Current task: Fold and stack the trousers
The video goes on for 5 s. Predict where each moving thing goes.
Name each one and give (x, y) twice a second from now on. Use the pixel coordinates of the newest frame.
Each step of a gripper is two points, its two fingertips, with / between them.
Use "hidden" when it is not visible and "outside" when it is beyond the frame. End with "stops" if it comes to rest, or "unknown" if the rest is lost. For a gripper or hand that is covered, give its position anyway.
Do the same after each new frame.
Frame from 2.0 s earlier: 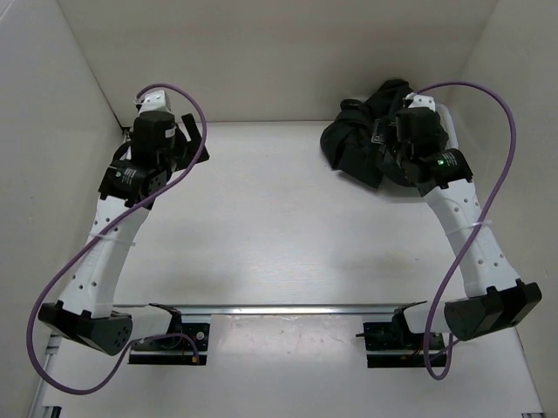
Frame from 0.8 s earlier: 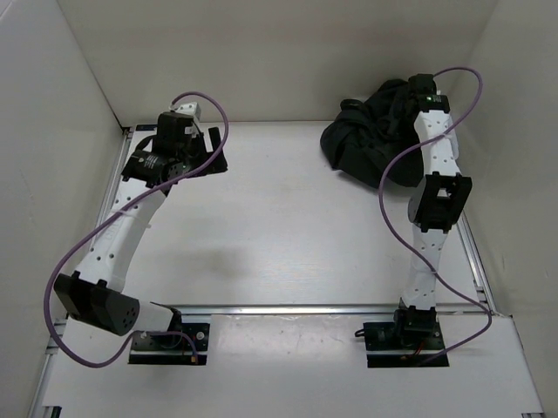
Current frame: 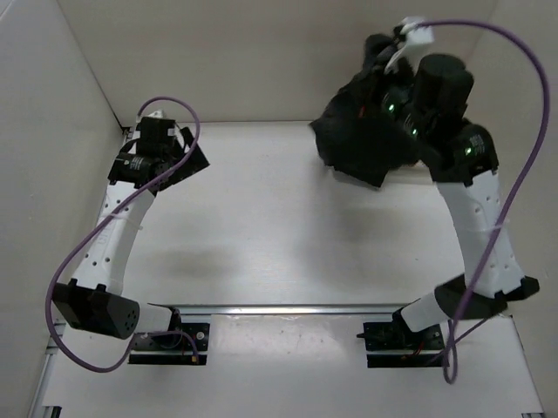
black trousers: (367, 124) (318, 205) (317, 206) (320, 205) (309, 167) (212, 143) (260, 226) (260, 226) (260, 226) (260, 216) (266, 187)
robot's left gripper: (177, 178)/(204, 163) (179, 198)/(207, 185) (230, 263)/(257, 256) (262, 262)/(267, 261) (259, 143)/(261, 143) (152, 138)/(154, 137) (258, 204)/(284, 200) (210, 227)/(237, 214) (181, 253)/(200, 234) (193, 226)/(193, 226) (206, 174)/(222, 165)
robot's right gripper: (350, 86)/(350, 86) (319, 214)/(349, 210) (344, 251)/(372, 258) (348, 248)/(369, 257) (313, 165)/(313, 165) (284, 136)/(284, 136) (350, 181)/(364, 187) (339, 244)/(362, 256) (326, 264)/(344, 281) (323, 256)/(323, 256) (388, 198)/(388, 198)

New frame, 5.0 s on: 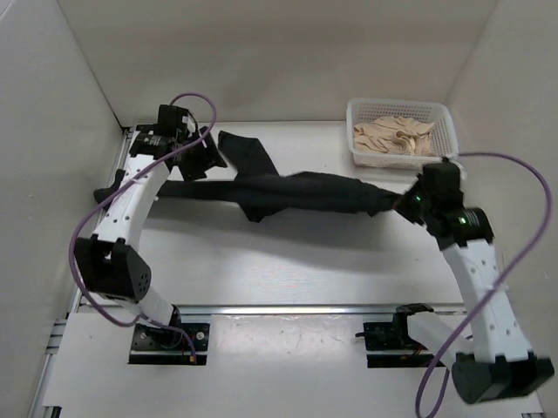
black trousers: (266, 185) (280, 213) (281, 215) (281, 215) (282, 212) (290, 187) (297, 205) (292, 233) stops
robot's left gripper: (205, 175)/(225, 164) (149, 219)/(166, 203) (139, 242)/(150, 227) (136, 237)/(150, 219) (137, 228)/(144, 218) (153, 172)/(153, 172) (124, 154)/(124, 154) (138, 159)/(154, 141) (243, 141)/(263, 135) (262, 160)/(280, 155) (284, 169)/(284, 169)
robot's right gripper: (396, 204)/(396, 204) (411, 245)/(411, 245) (408, 244)/(408, 244) (408, 238)/(408, 238) (408, 235)/(408, 235) (414, 172)/(414, 172) (420, 201)/(420, 201) (426, 209)/(439, 222) (385, 200)/(396, 208) (379, 208)/(388, 216) (383, 217)/(384, 217)

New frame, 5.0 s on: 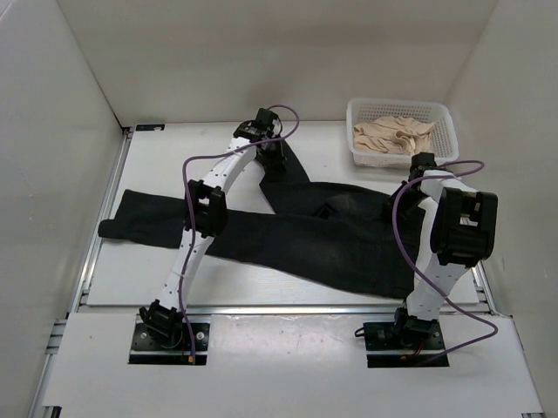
black trousers: (290, 231) (290, 231) (290, 231) (290, 231) (285, 227) (279, 228) (279, 228) (279, 226) (281, 226) (279, 233) (279, 233)
robot's left gripper: (284, 169)/(284, 169) (265, 154)/(284, 148) (267, 165)/(278, 162) (277, 164)/(277, 164) (219, 123)/(236, 115) (200, 158)/(212, 152) (192, 177)/(211, 162) (207, 141)/(207, 141) (153, 127)/(177, 108) (178, 172)/(180, 171) (178, 201)/(201, 189)

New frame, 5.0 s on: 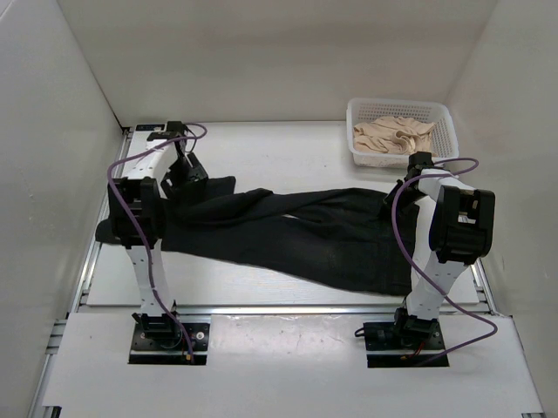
robot's left gripper: (178, 201)/(201, 189) (165, 207)/(185, 193) (181, 173)/(181, 173) (142, 165)/(158, 147) (178, 183)/(179, 182) (183, 201)/(190, 196) (177, 192)/(178, 191) (156, 179)/(171, 169) (159, 197)/(168, 191) (167, 189)/(167, 189) (147, 155)/(147, 155)
robot's right gripper: (380, 216)/(380, 217) (380, 216)/(380, 217) (379, 216)/(379, 217) (379, 216)/(380, 217) (382, 206)/(385, 209) stops

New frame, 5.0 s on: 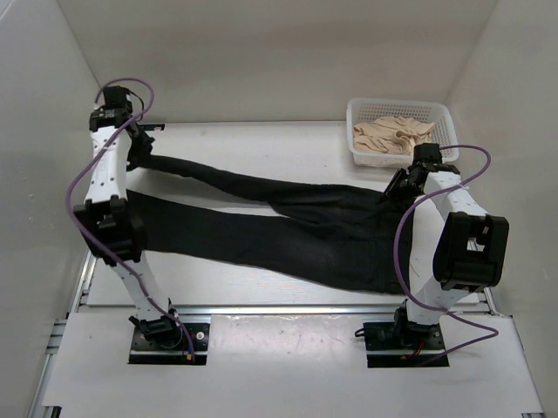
black trousers: (274, 227) (264, 220) (266, 223) (268, 223) (268, 223) (269, 220) (270, 218) (270, 217) (270, 217) (273, 205) (274, 201)
robot's left gripper: (147, 155)/(147, 155) (153, 113)/(157, 109) (154, 156)/(166, 147) (148, 207)/(157, 200) (143, 246)/(159, 230) (131, 232)/(145, 215) (131, 235)/(145, 219) (146, 259)/(156, 245) (146, 235)/(146, 235) (155, 204)/(156, 203) (127, 191)/(136, 182)
robot's right gripper: (378, 203)/(386, 209) (379, 203)/(387, 210) (380, 218)/(389, 224) (379, 231)/(397, 246) (369, 274)/(381, 291) (378, 279)/(378, 279) (404, 256)/(404, 256) (403, 259)/(403, 259) (403, 257)/(403, 257) (403, 247)/(403, 247) (401, 244)/(401, 244)

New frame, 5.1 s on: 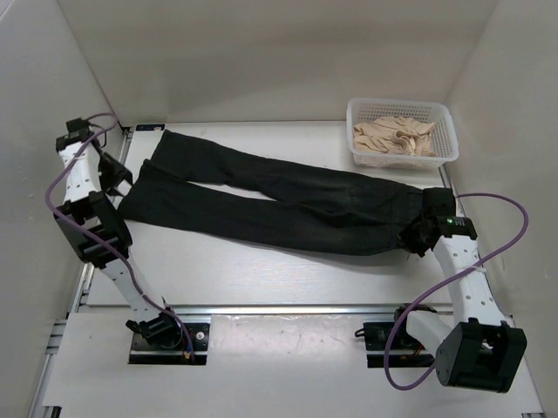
black trousers: (274, 201) (274, 201) (272, 199) (266, 195) (291, 200) (291, 195) (291, 195) (291, 195) (292, 192) (302, 178) (307, 180)
robot's left gripper: (125, 195)/(133, 186) (141, 224)/(152, 212) (143, 211)/(143, 210) (116, 166)/(116, 165) (148, 154)/(148, 153) (169, 134)/(170, 134) (164, 130)/(174, 121) (153, 183)/(169, 167) (169, 171)/(172, 168) (174, 159)/(175, 159) (163, 172)/(163, 172)
robot's right gripper: (401, 244)/(401, 244) (400, 243)/(400, 243) (403, 233)/(403, 233) (418, 233)/(418, 233) (419, 223)/(419, 223) (419, 203)/(419, 203) (412, 202)/(431, 221) (391, 235)/(410, 258) (395, 234)/(403, 246) (411, 211)/(413, 213) (419, 231)/(421, 234)

